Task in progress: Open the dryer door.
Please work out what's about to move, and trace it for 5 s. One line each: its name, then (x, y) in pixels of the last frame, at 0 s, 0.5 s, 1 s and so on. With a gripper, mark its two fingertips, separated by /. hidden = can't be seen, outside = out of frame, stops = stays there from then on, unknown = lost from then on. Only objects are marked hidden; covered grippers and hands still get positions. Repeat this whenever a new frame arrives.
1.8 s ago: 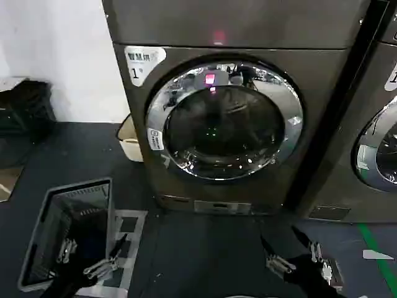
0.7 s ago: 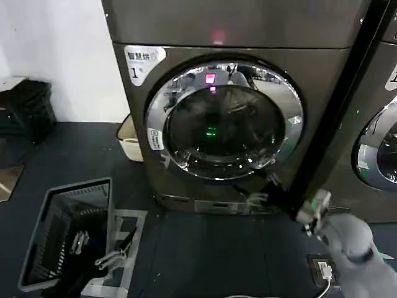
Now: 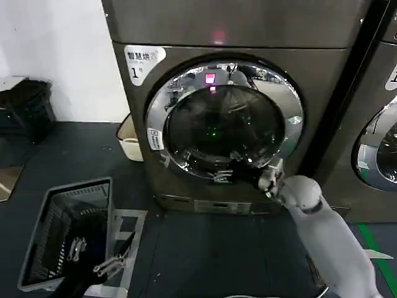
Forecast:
round chrome-rimmed dryer door: (225, 120) (225, 120) (224, 122) (224, 127) (223, 131) (226, 140) (235, 156) (244, 170) (249, 175) (256, 181) (272, 191)
left gripper: (84, 225)/(135, 232) (85, 227)/(135, 234) (83, 226)/(132, 234) (75, 221)/(121, 229) (67, 216)/(110, 225) (69, 203)/(106, 213) (84, 179)/(113, 190) (102, 160)/(125, 173) (144, 168)/(164, 188) (183, 178)/(202, 204) (219, 192)/(237, 221)
right gripper: (200, 169)/(219, 151) (181, 160)/(200, 141) (167, 159)/(185, 137) (161, 171)/(176, 145) (155, 182)/(168, 153) (161, 205)/(169, 170) (187, 246)/(187, 202) (210, 281)/(203, 230) (246, 253)/(243, 215) (267, 237)/(267, 206) outside

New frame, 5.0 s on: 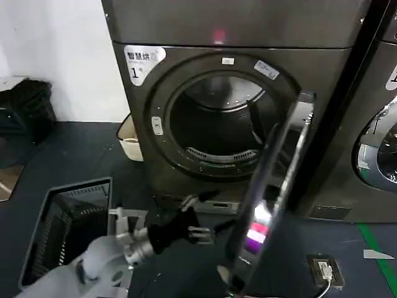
round chrome-rimmed dryer door: (272, 191) (313, 196) (345, 192) (370, 186) (371, 171) (370, 159) (370, 162) stops
left gripper: (219, 192)/(237, 221) (258, 202)/(277, 232) (303, 197)/(323, 228) (339, 190)/(359, 220) (338, 173)/(360, 199) (342, 165)/(366, 191) (334, 175)/(359, 210) (238, 172)/(257, 200) (175, 189)/(187, 216) (114, 210)/(118, 240) (75, 212)/(76, 243)

